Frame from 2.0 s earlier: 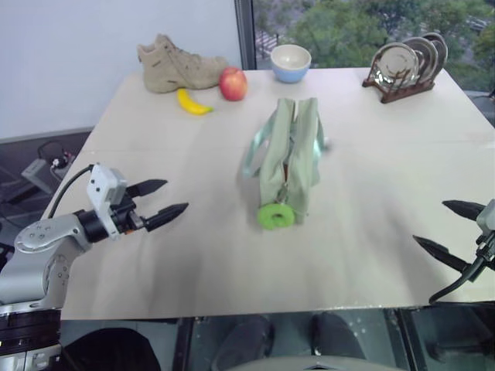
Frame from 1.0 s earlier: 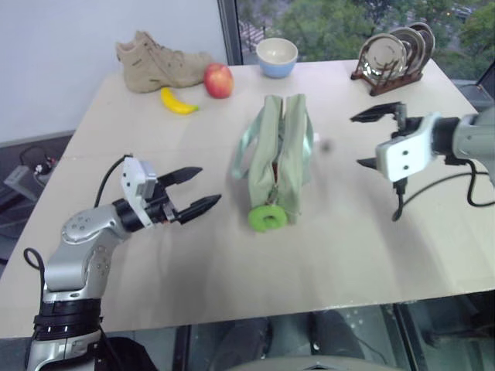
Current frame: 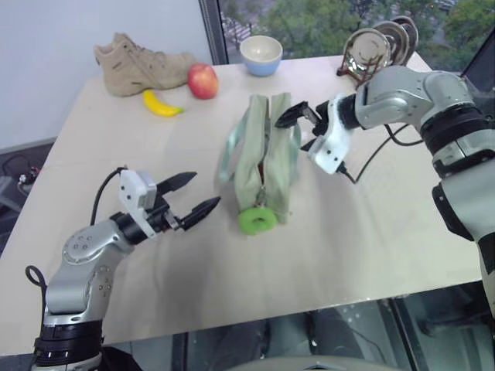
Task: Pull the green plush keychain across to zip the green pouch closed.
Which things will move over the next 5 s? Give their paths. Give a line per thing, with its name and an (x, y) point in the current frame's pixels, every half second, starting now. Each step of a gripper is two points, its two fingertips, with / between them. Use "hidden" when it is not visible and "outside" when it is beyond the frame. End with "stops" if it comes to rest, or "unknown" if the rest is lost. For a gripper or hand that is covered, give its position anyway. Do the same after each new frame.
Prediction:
green zippered pouch: (265, 157) (282, 151) (298, 109) (292, 134) (281, 143) (278, 143) (282, 142) (289, 143) (291, 141) (291, 139) (292, 137)
green plush keychain: (257, 220) (271, 209) (247, 113) (240, 162) (241, 185) (238, 184) (235, 173) (229, 152) (228, 145) (228, 142) (228, 140)
left gripper: (196, 173)/(220, 198) (196, 172)/(222, 197) (209, 166)/(233, 189) (217, 165)/(239, 189) (216, 169)/(238, 192) (214, 172)/(237, 193) (214, 173)/(238, 194) (218, 171)/(241, 192) (218, 165)/(242, 187) (214, 159)/(239, 180) (208, 150)/(234, 169)
right gripper: (275, 125)/(300, 148) (300, 121)/(305, 125) (334, 114)/(336, 118) (323, 145)/(324, 148) (306, 127)/(309, 139) (309, 111)/(312, 127) (313, 123)/(314, 128) (309, 137)/(311, 142) (304, 137)/(305, 143) (302, 128)/(299, 136) (300, 121)/(295, 131)

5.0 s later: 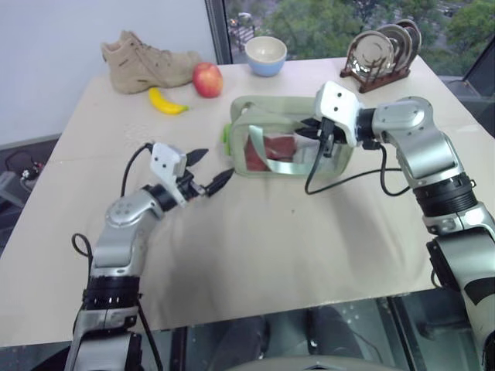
green zippered pouch: (292, 137) (290, 140) (292, 142) (291, 143) (290, 143) (289, 143) (290, 144) (293, 146) (295, 149) stops
green plush keychain: (228, 140) (227, 142) (230, 141) (235, 141) (239, 142) (242, 143) (244, 143) (248, 144) (250, 146) (252, 147) (255, 144)
left gripper: (208, 150)/(234, 169) (202, 142)/(229, 161) (213, 137)/(232, 160) (225, 116)/(241, 140) (237, 94)/(251, 120) (228, 113)/(243, 133) (228, 154)/(239, 164) (231, 151)/(241, 156) (232, 153)/(242, 156) (232, 157)/(242, 159) (232, 159)/(241, 162)
right gripper: (300, 121)/(295, 131) (301, 128)/(295, 138) (302, 134)/(296, 143) (301, 133)/(295, 142) (300, 132)/(294, 142) (299, 132)/(294, 142) (299, 134)/(294, 144) (301, 138)/(295, 148) (299, 129)/(295, 150) (286, 133)/(282, 147) (261, 140)/(268, 148)

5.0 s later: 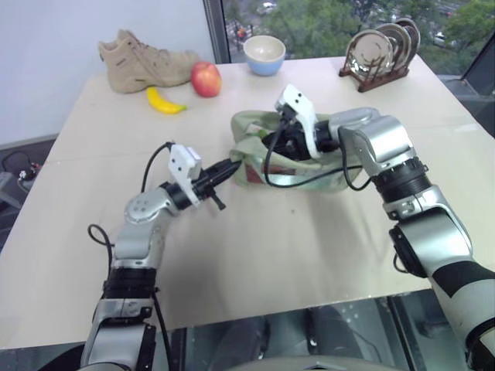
green zippered pouch: (295, 151) (295, 151) (293, 152) (292, 153) (295, 151) (299, 149) (303, 146) (305, 145) (307, 147) (308, 151) (312, 161)
green plush keychain: (255, 144) (255, 143) (255, 143) (256, 143) (269, 138) (277, 133) (279, 128) (286, 120) (302, 126) (314, 128) (296, 113)
left gripper: (232, 159)/(241, 162) (231, 161)/(241, 163) (229, 160)/(240, 162) (229, 159)/(239, 162) (231, 158)/(241, 160) (234, 154)/(244, 156) (236, 149)/(246, 152) (238, 148)/(248, 151) (240, 152)/(250, 155) stops
right gripper: (261, 140)/(268, 148) (258, 137)/(262, 143) (256, 136)/(258, 142) (257, 139)/(259, 142) (267, 137)/(269, 140) (275, 135)/(276, 138) (272, 128)/(273, 131) (278, 112)/(279, 114) (294, 120)/(296, 123) (308, 125)/(309, 127) (287, 102)/(288, 104)

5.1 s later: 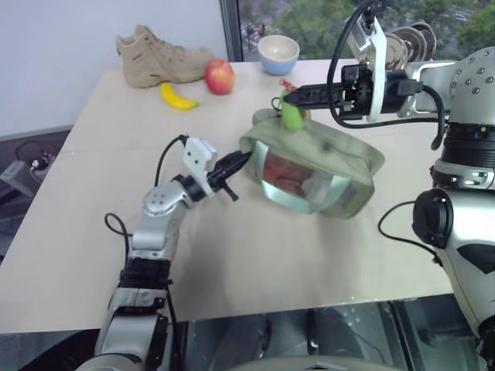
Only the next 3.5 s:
green plush keychain: (292, 111) (301, 114) (304, 121) (307, 127) (310, 125) (333, 133) (356, 160) (378, 188)
right gripper: (283, 97)/(284, 100) (297, 104)/(298, 106) (304, 115)/(306, 117) (311, 123)/(312, 125) (313, 121)/(315, 124) (335, 127)/(336, 131) (353, 153)/(355, 157) (372, 179)/(374, 182)

